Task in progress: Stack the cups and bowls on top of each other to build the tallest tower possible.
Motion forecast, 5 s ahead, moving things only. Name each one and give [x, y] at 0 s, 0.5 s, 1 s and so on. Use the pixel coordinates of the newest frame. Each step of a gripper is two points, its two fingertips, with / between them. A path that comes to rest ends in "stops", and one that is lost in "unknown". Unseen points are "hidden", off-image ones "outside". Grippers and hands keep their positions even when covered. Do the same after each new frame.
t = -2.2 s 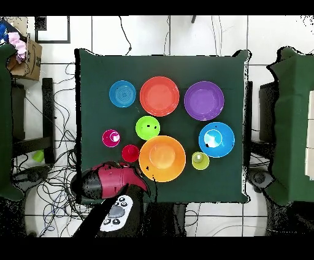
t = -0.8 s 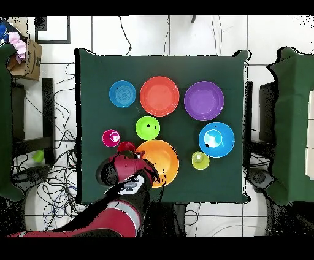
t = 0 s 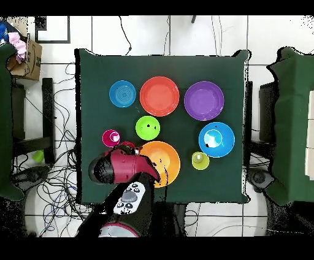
large orange bowl: [157, 164] [157, 164] [157, 164] [157, 164] [158, 164] [159, 162] [160, 158] [159, 158] [156, 164] [150, 179] [142, 192]
crimson red cup: [127, 150] [127, 150] [127, 150] [127, 150] [128, 150] [129, 150] [129, 149] [129, 150] [126, 158] [118, 172] [105, 183]
gripper: [132, 145]/[141, 146] [131, 144]/[140, 145] [131, 148]/[140, 149] [131, 151]/[140, 152] [136, 150]/[144, 151] [136, 149]/[145, 150] [139, 149]/[143, 150] [139, 149]/[143, 150] [139, 158]/[139, 158] [131, 172]/[131, 172] [120, 184]/[120, 184]

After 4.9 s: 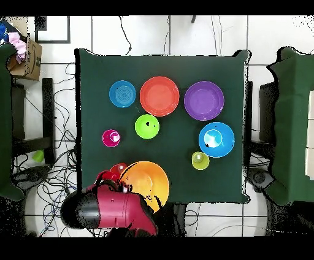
large orange bowl: [144, 188] [137, 200] [142, 186] [150, 165] [151, 155] [153, 144] [156, 131] [156, 122] [151, 116] [151, 114] [153, 117]
crimson red cup: [108, 180] [99, 188] [105, 175] [115, 154] [118, 144] [121, 132] [125, 121] hidden hidden hidden hidden
gripper: [123, 180]/[123, 180] [112, 193]/[112, 193] [120, 177]/[120, 177] [129, 155]/[129, 155] [131, 146]/[131, 146] [133, 135]/[133, 135] [140, 122]/[140, 122] [139, 111]/[139, 111] [132, 108]/[132, 108] [132, 106]/[132, 106] [134, 109]/[134, 109]

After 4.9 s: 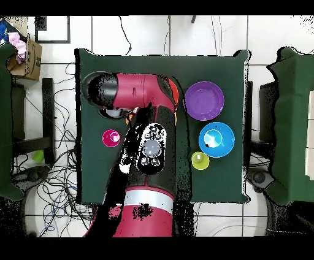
large orange bowl: [152, 112] [157, 135] [161, 150] [161, 153] [158, 157] stops
crimson red cup: hidden hidden hidden [131, 141] hidden [124, 147] hidden hidden hidden hidden [121, 156]
gripper: [133, 107]/[133, 107] [138, 126]/[138, 127] [142, 143]/[142, 143] [143, 145]/[145, 145] [140, 145]/[149, 147] [141, 145]/[150, 147] [128, 143]/[137, 144] [114, 147]/[123, 149] [118, 143]/[127, 145] [107, 136]/[116, 139] [97, 132]/[106, 136]

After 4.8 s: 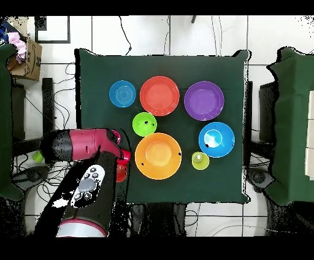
gripper: [99, 134]/[108, 138] [96, 130]/[106, 134] [122, 118]/[131, 123] [153, 109]/[162, 115] [149, 103]/[158, 108] [140, 96]/[150, 101] [139, 93]/[148, 98] [142, 90]/[151, 95] [154, 88]/[164, 94] [181, 91]/[190, 96] [167, 99]/[176, 104]

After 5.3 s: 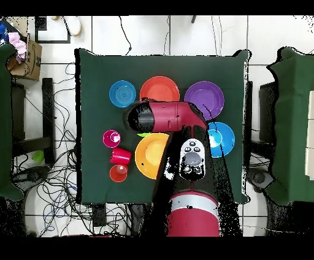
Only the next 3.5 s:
gripper: [156, 102]/[166, 106] [155, 106]/[164, 110] [157, 108]/[166, 112] [162, 109]/[171, 113] [165, 111]/[174, 115] [161, 112]/[170, 116] [159, 114]/[168, 118] [158, 117]/[167, 121]

